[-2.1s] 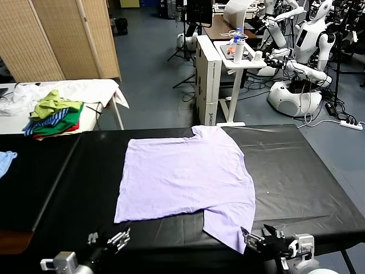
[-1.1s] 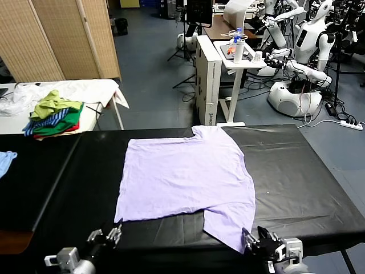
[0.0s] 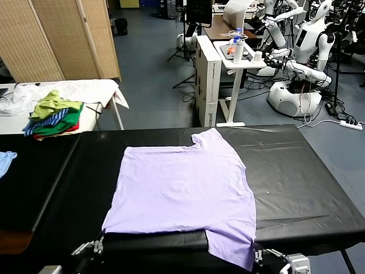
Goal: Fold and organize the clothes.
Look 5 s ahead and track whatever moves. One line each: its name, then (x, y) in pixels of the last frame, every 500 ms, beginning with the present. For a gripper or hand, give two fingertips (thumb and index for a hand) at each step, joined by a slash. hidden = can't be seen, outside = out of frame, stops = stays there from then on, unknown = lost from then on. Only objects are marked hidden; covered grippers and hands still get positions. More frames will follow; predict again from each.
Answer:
lavender T-shirt: (187, 193) (184, 187) (184, 181) (185, 174) (185, 172) (185, 172) (185, 172) (184, 173) (182, 178) (180, 190) (179, 195)
robot's left gripper: (106, 227)/(108, 227) (108, 211)/(110, 211) (112, 195)/(115, 195) (114, 186)/(116, 185) (112, 187)/(119, 187) (103, 200)/(127, 199) (104, 207)/(127, 205) (107, 206)/(123, 205) (113, 210)/(115, 210) (104, 229)/(106, 229) (92, 236)/(109, 235)
robot's right gripper: (250, 230)/(248, 231) (245, 192)/(243, 193) (241, 170)/(239, 171) (238, 168)/(236, 168) (239, 173)/(230, 174) (252, 184)/(231, 189) (259, 194)/(239, 197) (251, 195)/(243, 196) (249, 204)/(247, 204) (252, 218)/(250, 218) (262, 219)/(241, 226)

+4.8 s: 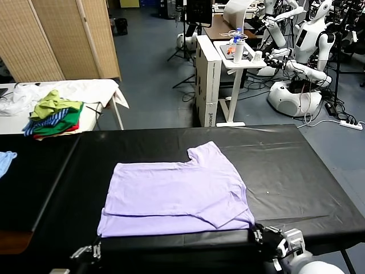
white handheld controller: hidden hidden hidden (362, 127) (359, 131) (356, 133) (357, 133) (358, 133) (359, 134) (362, 131) hidden
human hand: outside outside outside (364, 131)/(359, 135) (360, 133)/(352, 138) (356, 135)/(349, 140) (357, 135)/(349, 141) (359, 136)/(351, 141) (360, 136)/(353, 142) (363, 135)/(358, 140) outside
robot's left gripper: (101, 233)/(105, 233) (86, 233)/(114, 231) (99, 189)/(122, 186) (104, 164)/(123, 161) (111, 162)/(129, 160) (107, 167)/(126, 164) (106, 168)/(124, 166) (111, 167)/(127, 166) (118, 166)/(124, 166) (121, 165)/(124, 165) (118, 161)/(121, 161)
robot's right gripper: (255, 221)/(246, 224) (260, 206)/(237, 214) (255, 157)/(234, 162) (241, 146)/(222, 149) (235, 149)/(217, 153) (232, 148)/(214, 152) (229, 149)/(217, 152) (226, 151)/(216, 153) (224, 153)/(218, 154) (223, 151)/(221, 151) (224, 146)/(222, 146)

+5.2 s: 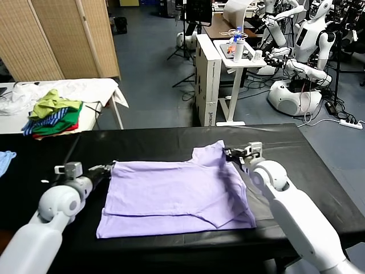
lavender T-shirt: (180, 195) (179, 197) (178, 204) (177, 208) stops
robot's left gripper: (115, 162)/(118, 162) (112, 167)/(116, 168) (112, 181)/(115, 181) (105, 194)/(108, 195) (102, 204)/(105, 205) (103, 213)/(106, 213) (100, 218)/(109, 219) (85, 206)/(110, 206) (95, 190)/(117, 187) (100, 193)/(121, 191) (111, 192)/(114, 192)
robot's right gripper: (225, 146)/(223, 147) (236, 153)/(234, 153) (241, 171)/(240, 172) (241, 186)/(239, 187) (240, 190)/(239, 191) (241, 193)/(239, 193) (243, 190)/(231, 197) (251, 176)/(231, 183) (249, 168)/(229, 171) (246, 173)/(227, 174) (237, 173)/(234, 174)

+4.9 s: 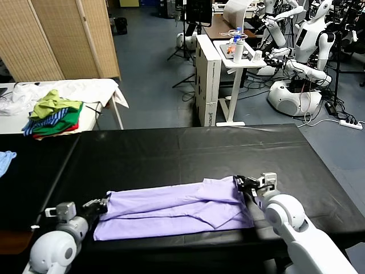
lavender T-shirt: (177, 210) (178, 208) (178, 207) (178, 206) (178, 206) (173, 206) (144, 206) (128, 205) (144, 204) (151, 204) (153, 205)
robot's left gripper: (109, 193)/(115, 193) (114, 187)/(116, 187) (100, 191)/(121, 190) (93, 203)/(115, 198) (102, 208)/(118, 204) (112, 206)/(114, 206) (83, 200)/(87, 199) (54, 190)/(58, 190) (111, 187)/(114, 187) (153, 186)/(156, 186) (166, 191)/(169, 191)
robot's right gripper: (239, 173)/(232, 174) (239, 175)/(237, 175) (249, 171)/(229, 173) (256, 169)/(235, 172) (259, 170)/(237, 173) (258, 170)/(236, 173) (262, 173)/(240, 175) (259, 178)/(238, 180) (265, 182)/(243, 184) (270, 188)/(247, 190) (269, 191)/(246, 192)

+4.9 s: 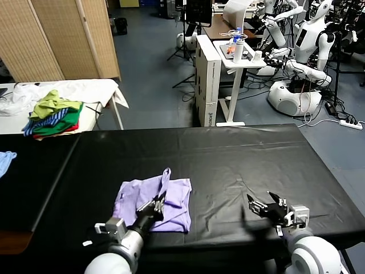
robot's left gripper: (165, 190)/(168, 190) (173, 195)/(176, 195) (179, 199)/(189, 199) (147, 182)/(169, 183) (111, 181)/(135, 182) (107, 184)/(131, 184) (107, 186)/(131, 186) (108, 189)/(132, 188) (107, 189)/(131, 188) (114, 195)/(135, 191) (114, 201)/(132, 194)
robot's right gripper: (270, 191)/(247, 192) (267, 191)/(244, 193) (260, 187)/(238, 190) (227, 183)/(207, 194) (189, 194)/(175, 217) (174, 200)/(166, 227) (174, 211)/(173, 215) (187, 214)/(184, 224) (200, 206)/(189, 233) (230, 179)/(210, 188) (241, 173)/(221, 180)

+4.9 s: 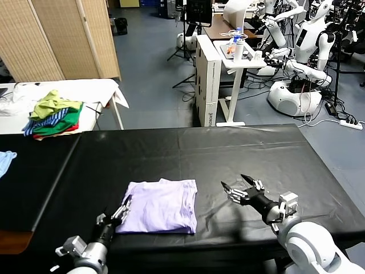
lavender T-shirt: (159, 207) (159, 207) (159, 207) (136, 207) (105, 205) (59, 200) (79, 202) (99, 205) (115, 207) (115, 207) (118, 207)
robot's left gripper: (115, 199)/(133, 192) (115, 205)/(133, 197) (121, 204)/(135, 198) (123, 198)/(126, 198) (92, 195)/(95, 195) (28, 180)/(33, 180) (88, 181)/(92, 181) (142, 194)/(149, 193) (114, 177)/(141, 179) (89, 175)/(117, 176) (87, 178)/(115, 178)
robot's right gripper: (241, 174)/(221, 180) (239, 174)/(219, 181) (238, 174)/(218, 181) (238, 175)/(218, 183) (239, 177)/(219, 184) (232, 179)/(212, 186) (235, 183)/(215, 190) (230, 187)/(209, 194) (201, 191)/(182, 194) (168, 201)/(149, 207) (155, 206)/(152, 207)

